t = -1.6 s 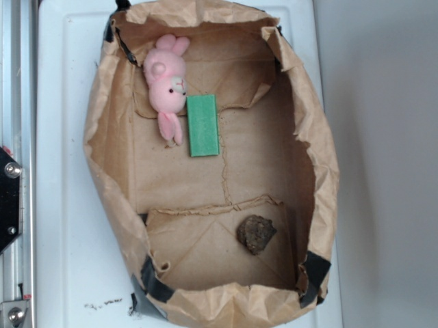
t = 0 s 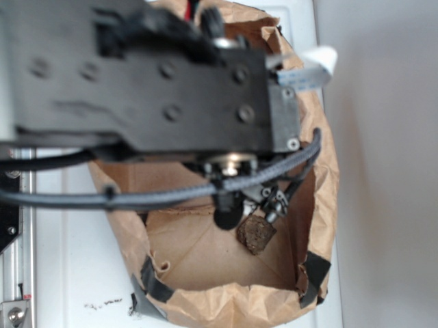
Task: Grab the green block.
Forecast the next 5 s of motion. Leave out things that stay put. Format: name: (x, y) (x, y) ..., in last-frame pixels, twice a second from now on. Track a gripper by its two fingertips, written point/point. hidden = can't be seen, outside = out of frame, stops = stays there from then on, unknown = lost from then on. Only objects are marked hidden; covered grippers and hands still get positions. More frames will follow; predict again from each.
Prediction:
green block: hidden hidden (203, 126) (203, 126) (198, 126) (189, 128) (187, 131) (185, 133) (185, 137) (183, 147) (209, 131)
black robot gripper: (179, 157)/(223, 180) (181, 144)/(226, 166) (183, 131)/(229, 151) (185, 133)/(231, 146) (175, 131)/(220, 136) (155, 136)/(199, 137) (156, 146)/(199, 145) (156, 149)/(196, 151) (160, 152)/(191, 158) (160, 156)/(184, 170) (177, 129)/(203, 152)

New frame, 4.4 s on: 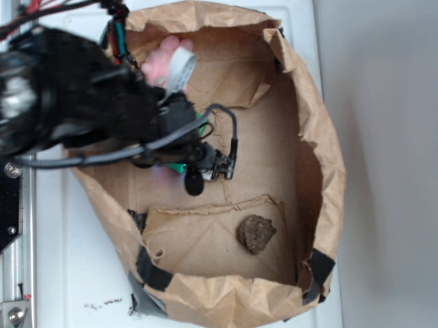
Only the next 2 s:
green block: (185, 142) (193, 146) (257, 97) (279, 95) (234, 104)
black robot gripper: (162, 154)/(187, 166) (166, 145)/(189, 167) (219, 90)/(245, 116) (248, 74)/(267, 107) (200, 79)/(218, 110)

